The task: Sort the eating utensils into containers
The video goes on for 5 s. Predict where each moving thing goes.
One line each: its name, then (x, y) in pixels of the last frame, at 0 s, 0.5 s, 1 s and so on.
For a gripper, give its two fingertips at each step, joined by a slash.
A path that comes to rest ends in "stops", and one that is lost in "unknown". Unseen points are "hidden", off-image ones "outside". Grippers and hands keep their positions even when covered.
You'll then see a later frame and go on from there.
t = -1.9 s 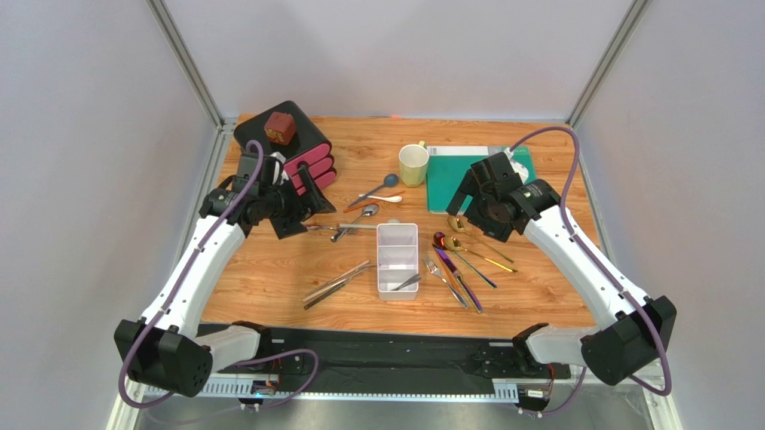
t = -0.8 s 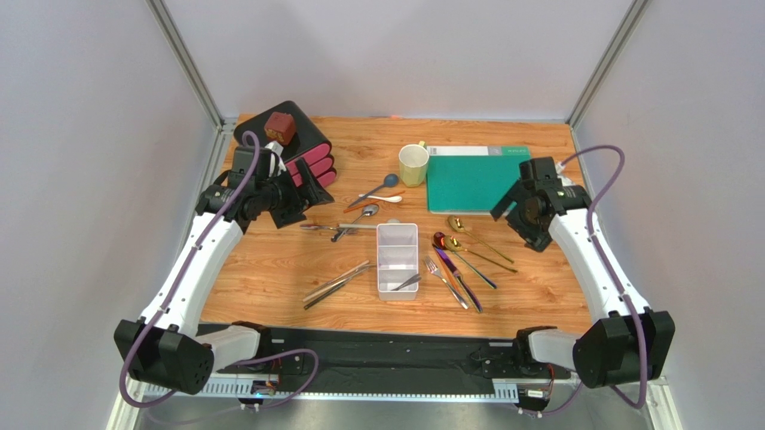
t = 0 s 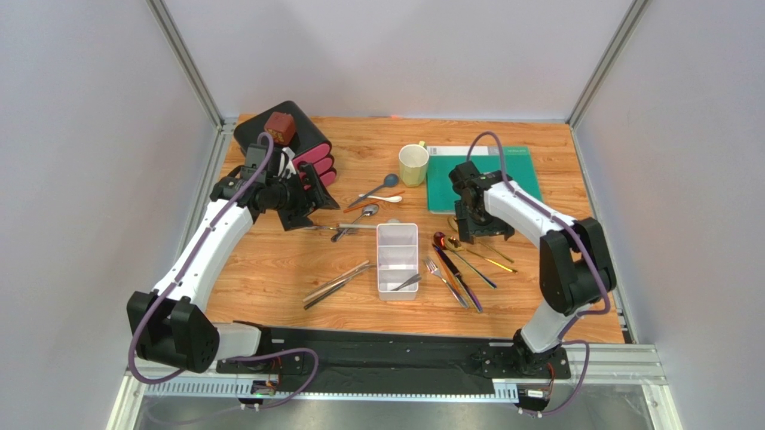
gold spoon: (480, 254) (480, 254) (481, 254) (482, 254) (473, 266) (476, 265) (458, 238) (422, 209) (399, 201) (393, 213) (392, 222)
robot's right gripper: (476, 242)/(506, 238) (470, 247)/(494, 238) (464, 255)/(484, 247) (464, 255)/(478, 250) (468, 254)/(468, 254) (473, 253)/(473, 253) (458, 221)/(458, 221) (418, 190)/(418, 190) (398, 189)/(398, 189) (393, 207)/(393, 207) (394, 216)/(396, 215)

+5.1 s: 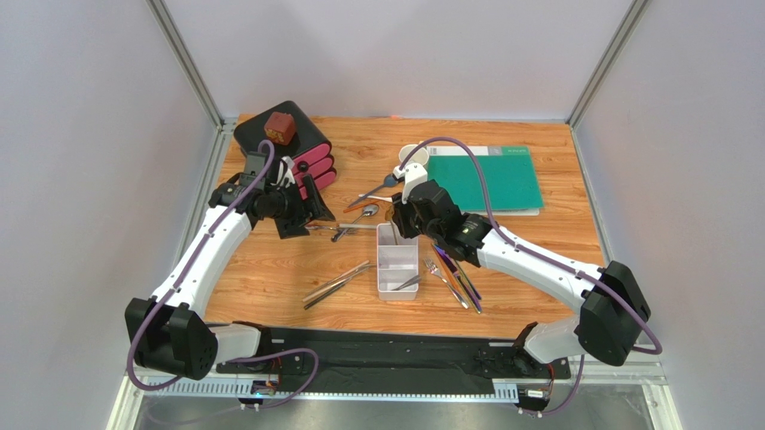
gold spoon: (392, 225) (380, 238) stops
gold spoon: hidden hidden (482, 240) (482, 240) (480, 241) (470, 250) (466, 249) (418, 210) (388, 202) (380, 211) (381, 225)
robot's right gripper: (394, 219)/(399, 217) (417, 213)/(433, 208) (454, 229)/(479, 225) (459, 232)/(483, 228) (464, 234)/(482, 231) (469, 238)/(469, 238) (468, 236)/(468, 236) (411, 193)/(411, 193) (383, 188)/(383, 188) (377, 203)/(377, 203) (379, 219)/(382, 216)

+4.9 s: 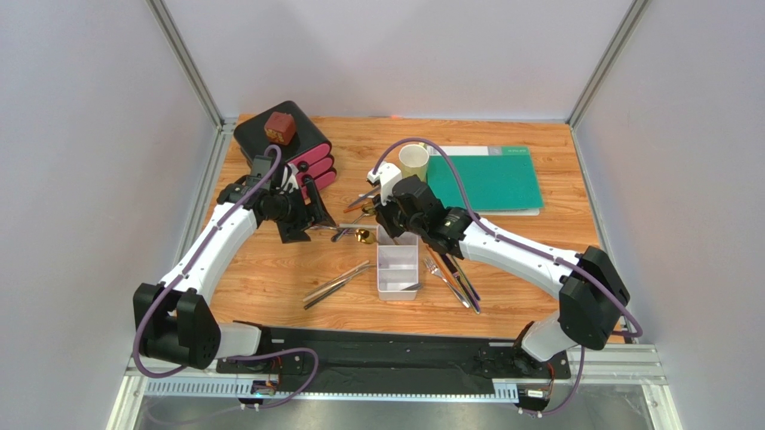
iridescent spoon: (459, 264) (459, 264) (459, 264) (460, 264) (461, 264) (461, 261) (451, 209) (410, 210) (387, 204) (383, 209) (392, 216)
robot's right gripper: (379, 219)/(381, 217) (396, 215)/(412, 207) (446, 246)/(467, 241) (445, 259)/(463, 255) (452, 255)/(463, 253) (455, 250)/(455, 250) (453, 196)/(453, 196) (396, 194)/(396, 194) (378, 191)/(378, 191) (377, 198)/(377, 198) (390, 208)/(390, 207)

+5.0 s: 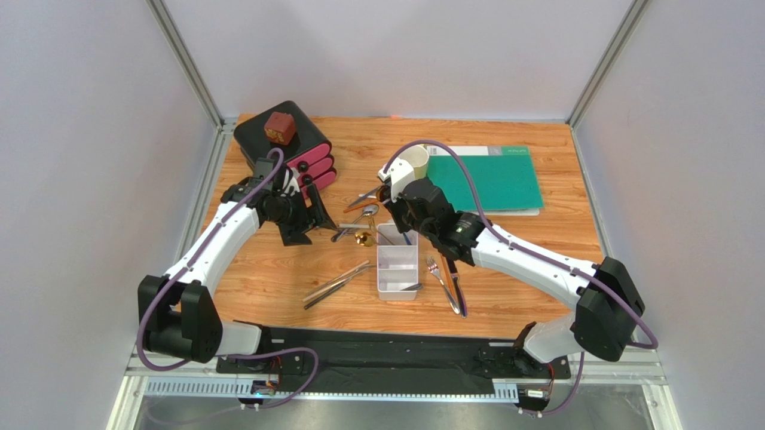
iridescent spoon: (393, 216) (387, 223) (379, 239) stops
purple knife: (454, 278) (454, 278) (454, 278) (454, 278) (454, 278) (455, 278) (459, 277) (463, 271) (452, 235) (416, 194) (401, 206)
robot's right gripper: (391, 208)/(391, 208) (392, 212)/(395, 211) (416, 210)/(433, 203) (456, 246)/(473, 245) (451, 278)/(467, 279) (455, 288)/(468, 288) (461, 284)/(463, 284) (466, 278)/(466, 278) (457, 242)/(457, 242) (417, 199)/(417, 199) (404, 222)/(404, 222)

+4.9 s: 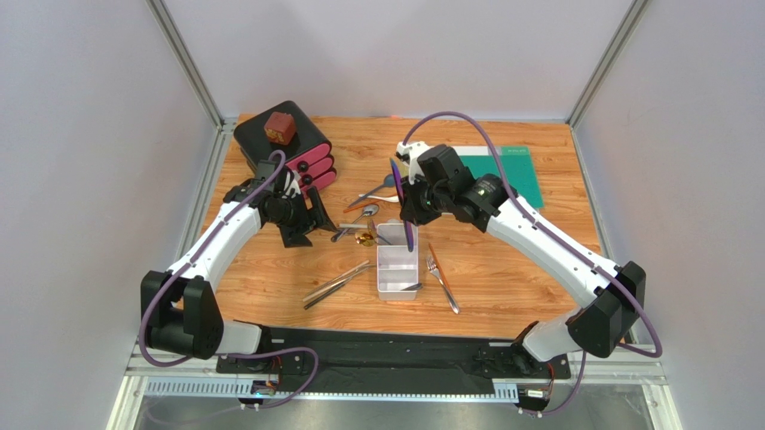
purple knife: (402, 204) (397, 218) (394, 227) (393, 228) (394, 229) (398, 230) (405, 234) (412, 242) stops
robot's right gripper: (405, 215)/(405, 215) (401, 229)/(401, 229) (398, 234)/(398, 234) (398, 239)/(398, 239) (399, 240)/(399, 240) (401, 241)/(401, 241) (409, 246)/(409, 246) (411, 255)/(415, 253) (411, 255)/(418, 251) (405, 228)/(416, 222) (460, 202)/(477, 201)

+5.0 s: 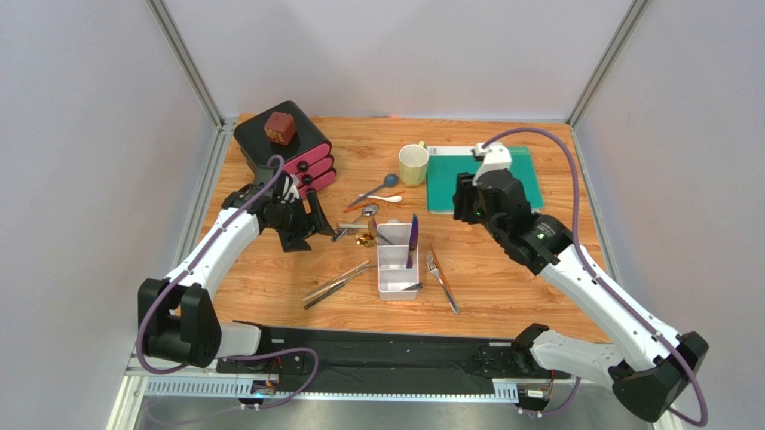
silver fork: (442, 285) (442, 285) (442, 285) (442, 285) (443, 285) (453, 277) (448, 266) (446, 233) (426, 179) (396, 215) (393, 237)
orange chopstick: (442, 276) (442, 276) (442, 276) (442, 276) (443, 276) (456, 281) (463, 297) stops
robot's right gripper: (454, 200)/(471, 198) (448, 263)/(463, 260) (436, 283)/(449, 279) (433, 284)/(445, 280) (439, 282)/(440, 281) (450, 272)/(450, 272) (446, 259)/(446, 259) (453, 234)/(453, 234) (436, 169)/(436, 169) (392, 212)/(392, 212) (392, 237)/(392, 237)

